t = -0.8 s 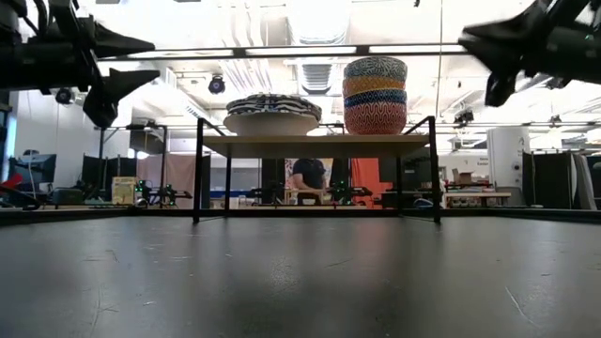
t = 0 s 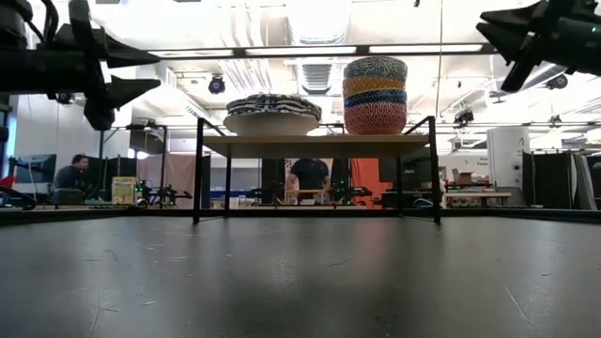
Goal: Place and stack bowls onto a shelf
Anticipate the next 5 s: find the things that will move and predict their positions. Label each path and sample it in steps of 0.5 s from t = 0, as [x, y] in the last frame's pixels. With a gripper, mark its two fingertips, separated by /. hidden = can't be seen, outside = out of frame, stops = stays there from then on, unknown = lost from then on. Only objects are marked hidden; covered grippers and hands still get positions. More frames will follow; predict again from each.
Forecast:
left gripper: [161, 59]/[161, 83] [160, 76]/[154, 96] [154, 84]/[146, 101] stops
right gripper: [480, 16]/[476, 26] [477, 40]/[478, 50] [482, 48]/[485, 55] [481, 50]/[483, 59] stops

